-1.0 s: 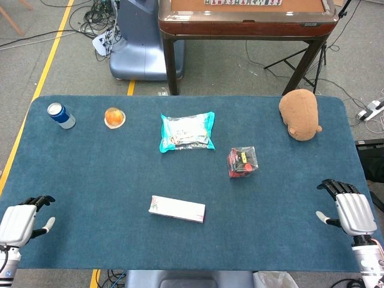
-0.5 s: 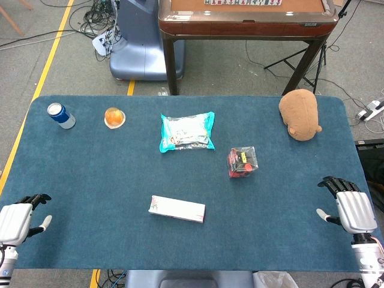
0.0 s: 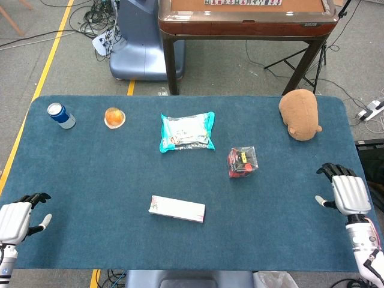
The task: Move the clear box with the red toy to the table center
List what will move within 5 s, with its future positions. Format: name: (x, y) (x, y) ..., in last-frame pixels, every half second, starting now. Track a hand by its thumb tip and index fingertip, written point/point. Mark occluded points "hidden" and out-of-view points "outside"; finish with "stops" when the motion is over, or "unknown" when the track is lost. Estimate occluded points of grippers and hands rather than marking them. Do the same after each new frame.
clear box with red toy: (242, 162) (242, 162) (242, 162) (242, 162) (239, 163) (230, 164) (217, 167) (204, 169) (194, 172) stops
left robot hand: (50, 215)/(50, 197) (44, 214)/(44, 197) (39, 213)/(38, 196) (33, 212)/(31, 196) (31, 212)/(29, 195) (31, 211)/(29, 194) (29, 213)/(27, 200) (25, 213)/(21, 206) (23, 213)/(19, 206) (24, 214)/(20, 207) (32, 214)/(29, 207)
right robot hand: (316, 197)/(317, 173) (305, 170)/(301, 137) (290, 157)/(278, 122) (266, 157)/(247, 127) (250, 159)/(230, 130) (241, 160)/(223, 130) (228, 162)/(211, 133) (214, 164)/(196, 134) (204, 166)/(186, 137) (208, 163)/(191, 133) (241, 163)/(228, 129)

